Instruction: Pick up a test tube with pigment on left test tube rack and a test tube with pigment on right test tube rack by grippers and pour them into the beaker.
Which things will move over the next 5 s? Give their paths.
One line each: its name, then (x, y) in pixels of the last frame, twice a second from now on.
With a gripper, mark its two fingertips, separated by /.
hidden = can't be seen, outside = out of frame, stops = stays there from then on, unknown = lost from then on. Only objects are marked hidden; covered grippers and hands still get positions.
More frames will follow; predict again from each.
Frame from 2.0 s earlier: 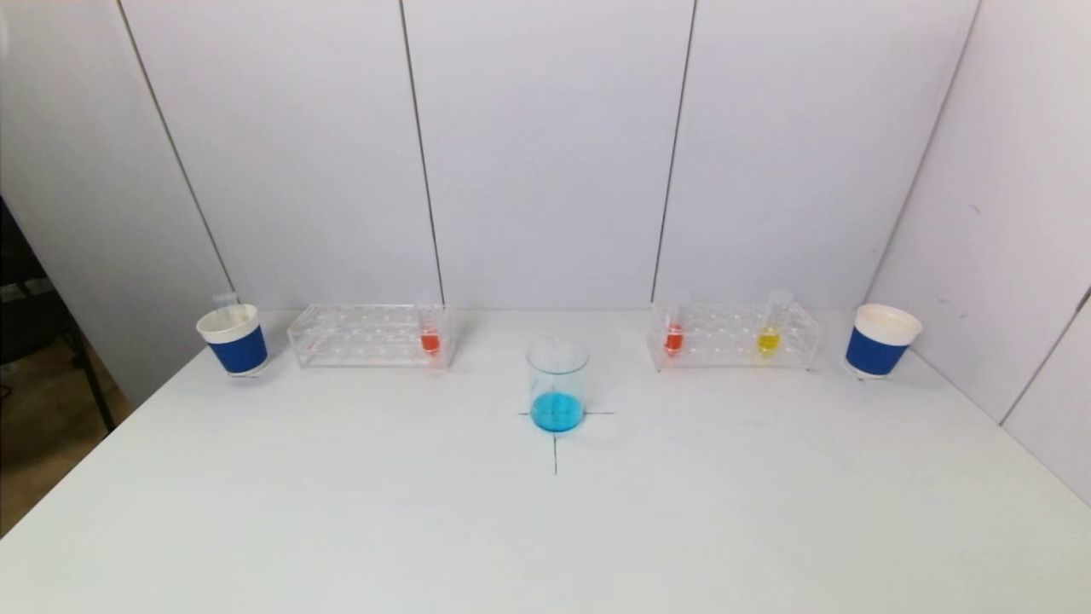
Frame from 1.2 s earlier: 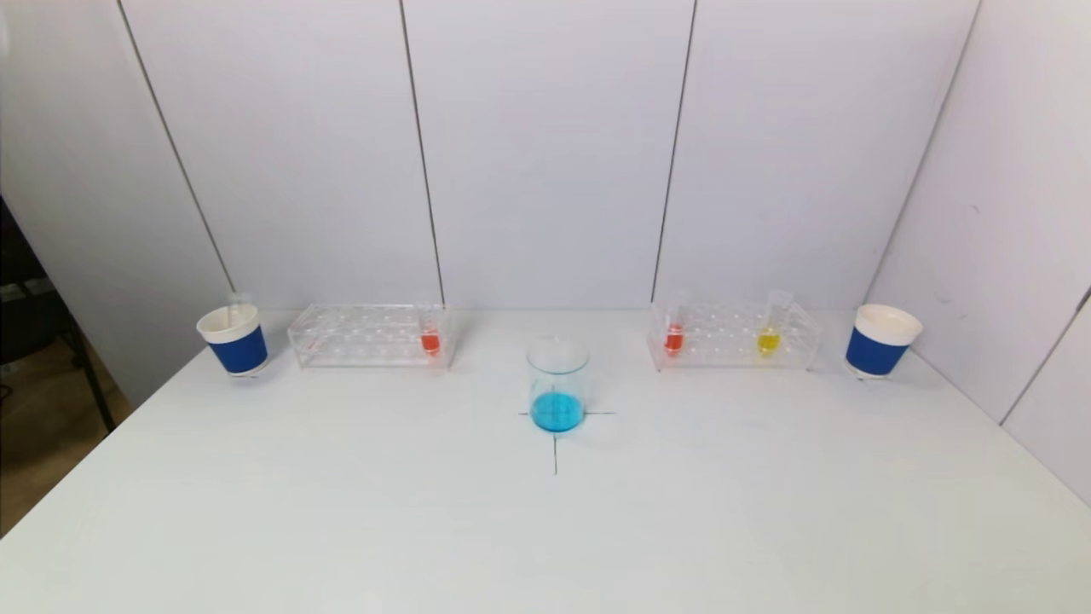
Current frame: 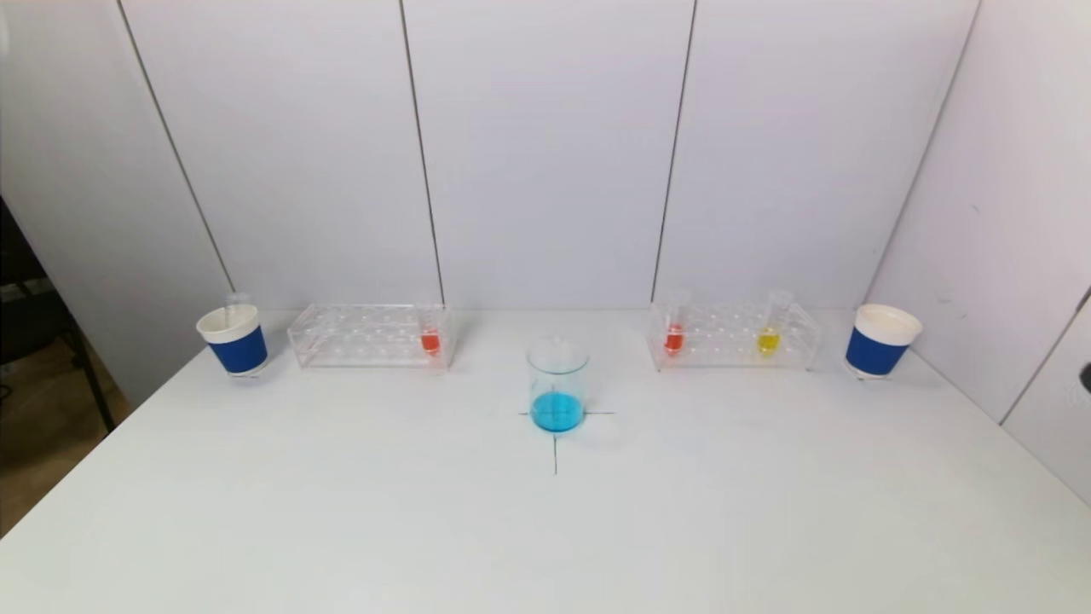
robot's right gripper: outside (825, 233)/(930, 232) (716, 258)/(805, 262) (683, 286)/(761, 291) (671, 293)/(745, 298) (665, 301)/(734, 306) (658, 300)/(725, 305) (655, 299)/(721, 305) stops

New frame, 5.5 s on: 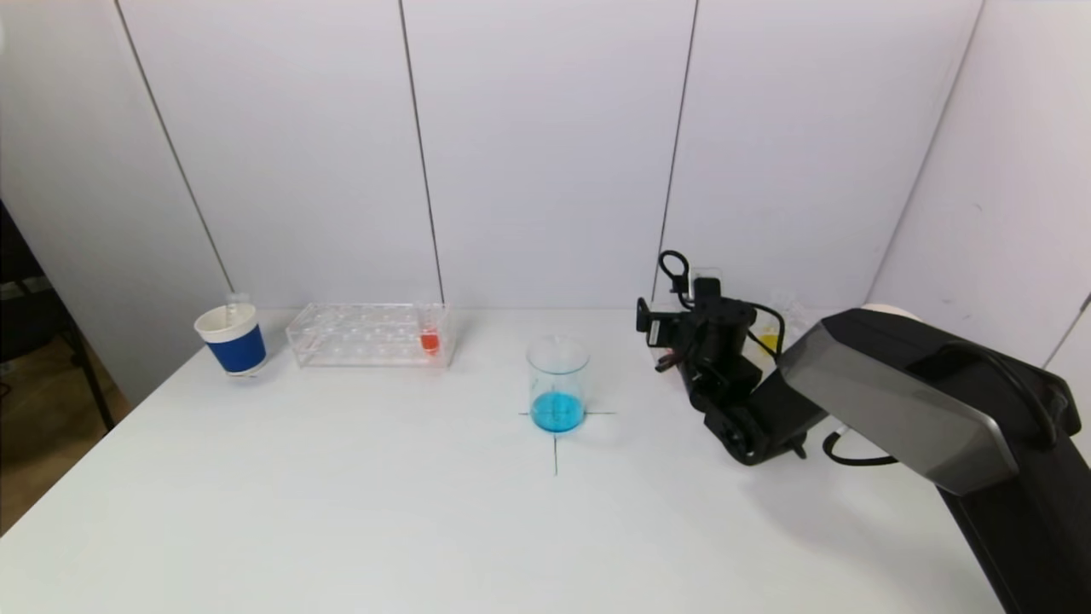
test tube with red liquid: (677, 326) (677, 326) (677, 326) (677, 325) (678, 321) (690, 285) (708, 225) (704, 172) (684, 131) (650, 144) (626, 188)
robot's right gripper: (648, 295)/(711, 300) (651, 296)/(709, 301) (672, 298)/(689, 299) (672, 298)/(690, 300) (672, 293)/(691, 294) (687, 260)/(707, 260) (702, 191)/(724, 191) (704, 122)/(728, 120) (663, 98)/(685, 94) (621, 120)/(638, 108) (595, 175)/(606, 156)

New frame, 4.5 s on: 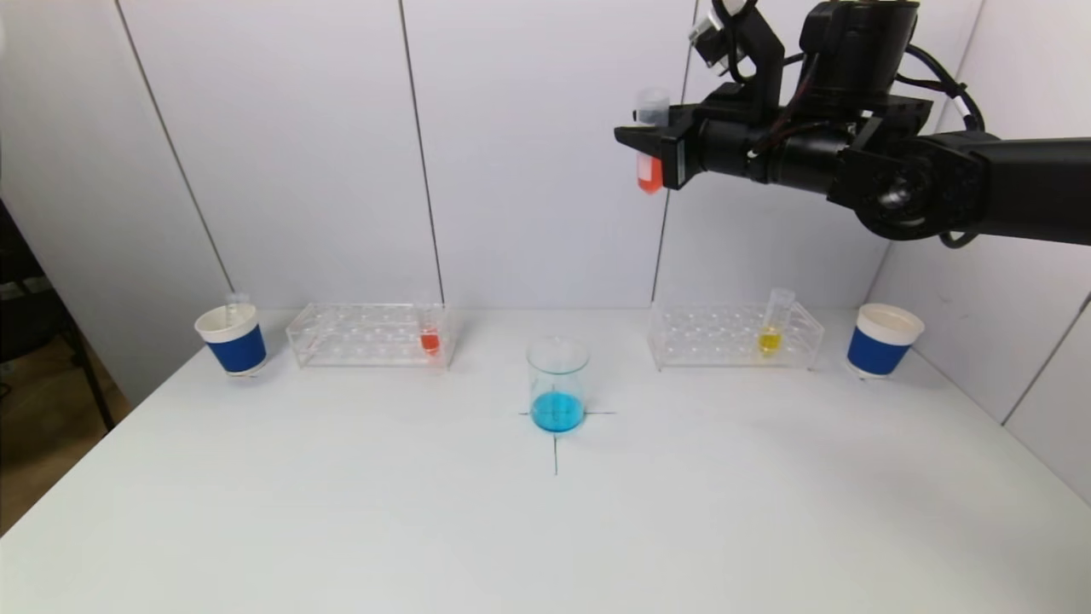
test tube with red liquid: (651, 142) (627, 185) (609, 214) (594, 236) (585, 249) (579, 257) (577, 262) (577, 271) (578, 282) stops
robot's right gripper: (624, 118)/(641, 106) (597, 172)/(609, 154) (575, 209)/(582, 187) (566, 240)/(570, 216) (560, 257)/(562, 234) (556, 258)/(558, 235) (557, 264)/(558, 242) (558, 268)/(557, 246) (559, 283)/(556, 262) stops

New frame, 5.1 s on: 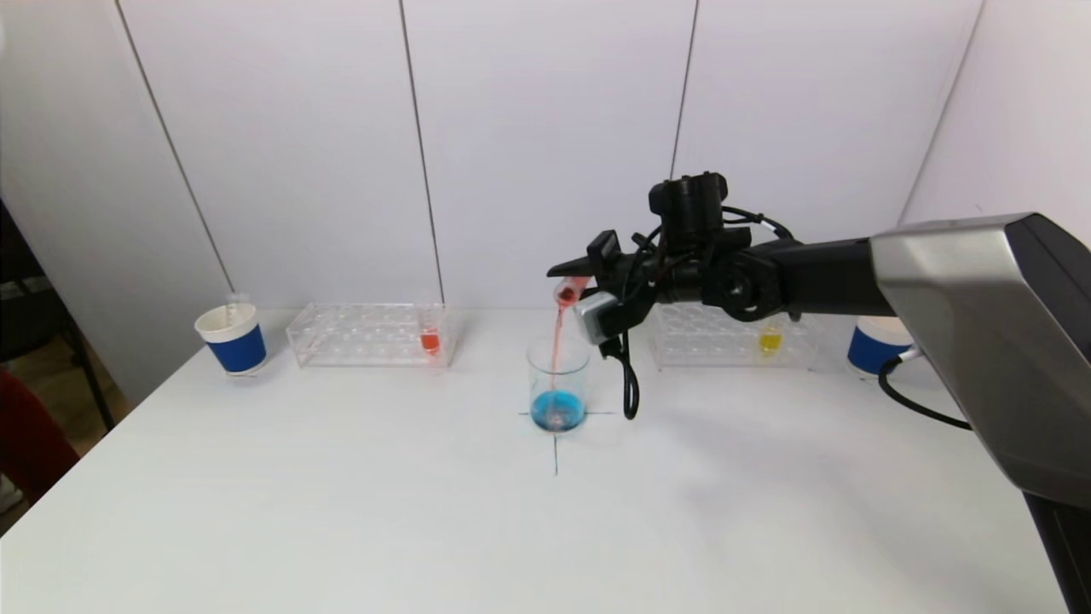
test tube with red liquid: (575, 287) (576, 285) (576, 283) (576, 279) (571, 279) (571, 265) (580, 216) (627, 170) (688, 138) (768, 147) (841, 183)
robot's right gripper: (559, 283)/(552, 265) (560, 282)/(553, 264) (562, 280)/(554, 263) (562, 273)/(553, 257) (557, 277)/(547, 261) (555, 264)/(550, 243) (565, 213)/(567, 189) (602, 159)/(613, 138) (667, 114)/(686, 102) (751, 119)/(771, 115) (824, 156)/(845, 154)

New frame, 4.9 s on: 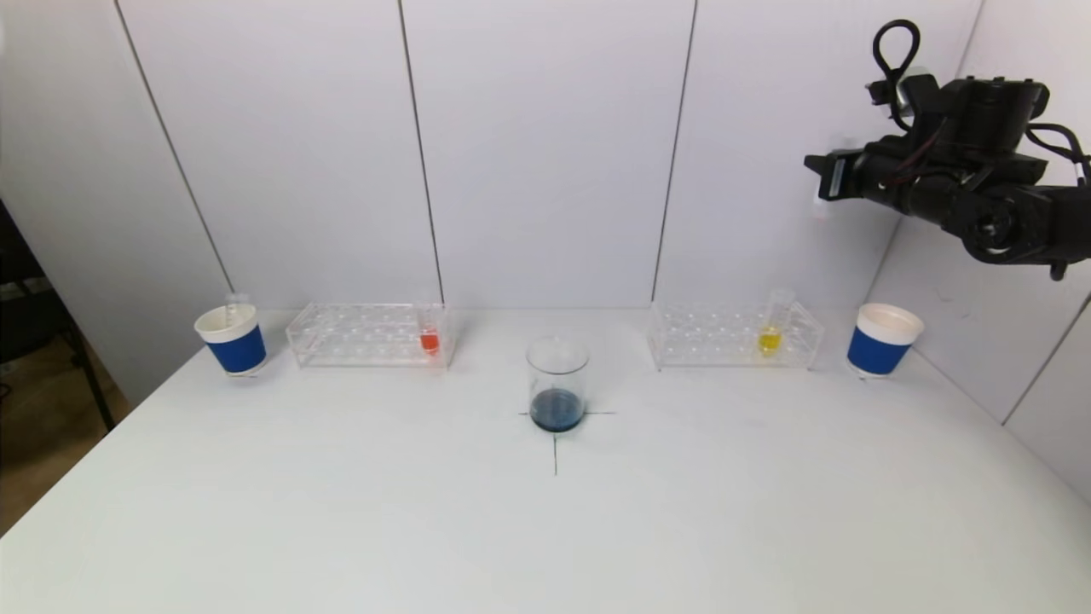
test tube with red liquid: (832, 177) (882, 215) (899, 245) (898, 273) (892, 300) (887, 314) (886, 318) (886, 321) stops
robot's right gripper: (815, 150)/(836, 148) (876, 191)/(897, 191) (890, 218)/(911, 218) (892, 241)/(913, 242) (885, 268)/(905, 270) (879, 284)/(898, 286) (879, 285)/(899, 287) (879, 284)/(900, 287) (862, 278)/(921, 284) (864, 273)/(931, 280) (871, 257)/(944, 261)

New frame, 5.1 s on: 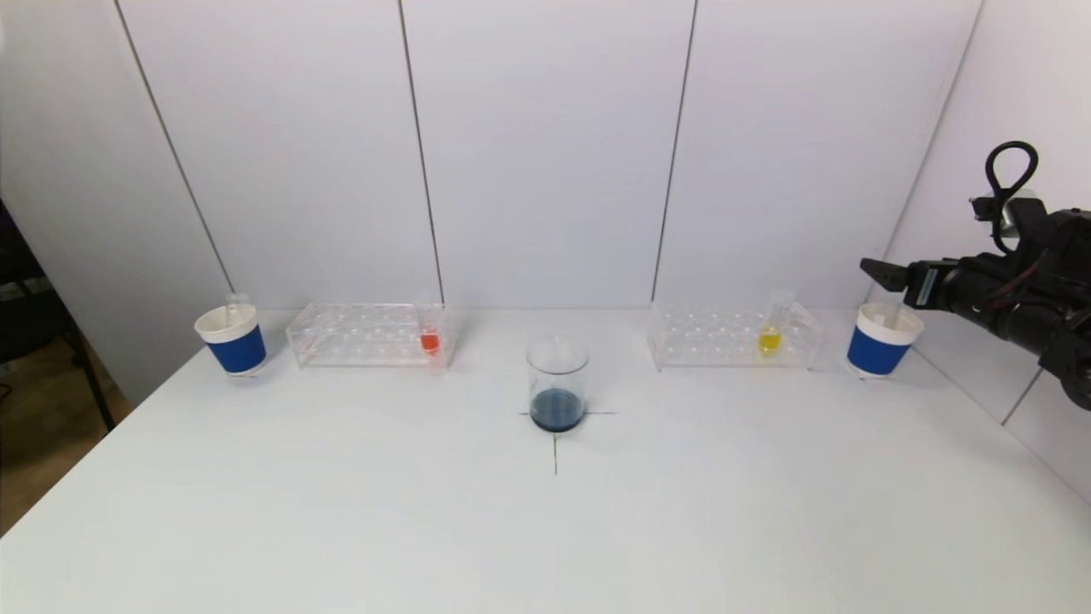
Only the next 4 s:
robot's right gripper: (873, 254)/(949, 258) (901, 265)/(993, 264) (1010, 356)/outside outside outside outside outside stops

